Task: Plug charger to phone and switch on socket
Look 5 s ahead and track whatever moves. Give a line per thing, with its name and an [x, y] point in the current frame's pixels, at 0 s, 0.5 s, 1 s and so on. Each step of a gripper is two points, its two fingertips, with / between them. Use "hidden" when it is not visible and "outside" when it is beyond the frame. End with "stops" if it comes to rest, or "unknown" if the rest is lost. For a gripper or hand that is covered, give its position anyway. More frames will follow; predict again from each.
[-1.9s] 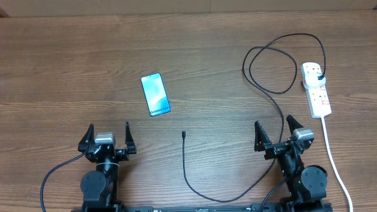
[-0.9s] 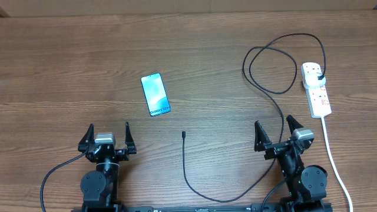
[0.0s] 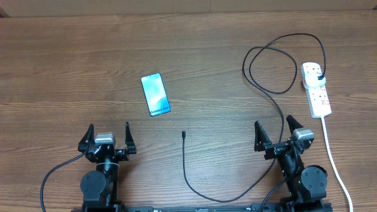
robot's left gripper: [94, 125]/[126, 124] [94, 125]/[126, 124] [94, 125]/[126, 124] [94, 125]/[126, 124] [94, 125]/[126, 124] [94, 125]/[126, 124] [94, 125]/[126, 124] [94, 125]/[126, 124] [97, 123]/[130, 123] [81, 112]/[120, 113] [73, 53]/[116, 54]

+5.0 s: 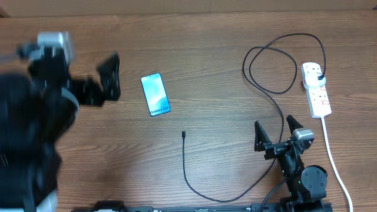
robot's left gripper: [73, 53]/[116, 54] [122, 66]/[150, 57] [156, 88]/[156, 88] [145, 98]/[171, 92] [149, 97]/[176, 94] [151, 97]/[178, 94] [143, 95]/[169, 88] [142, 88]/[168, 81] [141, 91]/[166, 85] [146, 99]/[171, 93] [146, 104]/[171, 98]

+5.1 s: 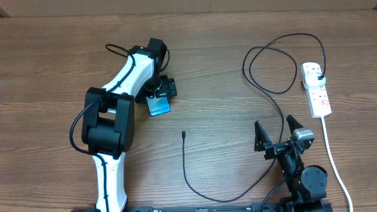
smartphone with blue screen: [156, 94] [156, 94] [156, 94] [156, 94] [166, 95] [173, 97] [177, 98] [180, 100] [180, 100] [180, 100] [183, 101]
robot's left gripper: [146, 104]/[171, 99] [146, 103]/[171, 98] [145, 101]/[168, 93] [148, 100]/[168, 93] [158, 100]/[177, 95] [165, 101]/[184, 97] [168, 103]/[188, 99] [169, 102]/[193, 97] [169, 102]/[192, 98] [171, 105]/[196, 102] [173, 105]/[198, 105]

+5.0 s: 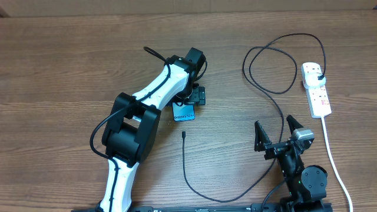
smartphone with blue screen: [183, 101] [186, 100] [190, 106] [192, 107] stops
robot's left gripper: [173, 105]/[198, 105] [175, 104]/[198, 103] [179, 114]/[201, 114] [182, 118]/[206, 118] [183, 100]/[208, 94] stops
robot's right gripper: [258, 123]/[288, 117] [258, 123]/[288, 117] [258, 123]/[288, 117] [258, 123]/[288, 117] [258, 123]/[288, 117] [258, 123]/[288, 117] [258, 123]/[288, 117] [258, 123]/[288, 117] [258, 123]/[288, 117] [258, 123]/[285, 118] [253, 130]/[278, 125]

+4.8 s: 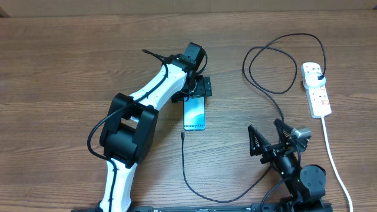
robot's left gripper: [183, 100]/[207, 96] [183, 100]/[207, 96] [183, 100]/[207, 96] [183, 100]/[207, 96] [183, 100]/[207, 96] [183, 100]/[207, 96] [183, 100]/[207, 95] [183, 100]/[207, 95] [183, 100]/[207, 95] [182, 100]/[207, 96] [181, 109]/[206, 106]
robot's right gripper: [251, 128]/[275, 121] [270, 127]/[299, 122] [255, 109]/[284, 113] [238, 107]/[257, 114] [231, 108]/[255, 117] [229, 107]/[252, 116] [227, 112]/[248, 123] [227, 113]/[247, 124] [223, 113]/[243, 124] [210, 117]/[232, 123] [211, 117]/[233, 123]

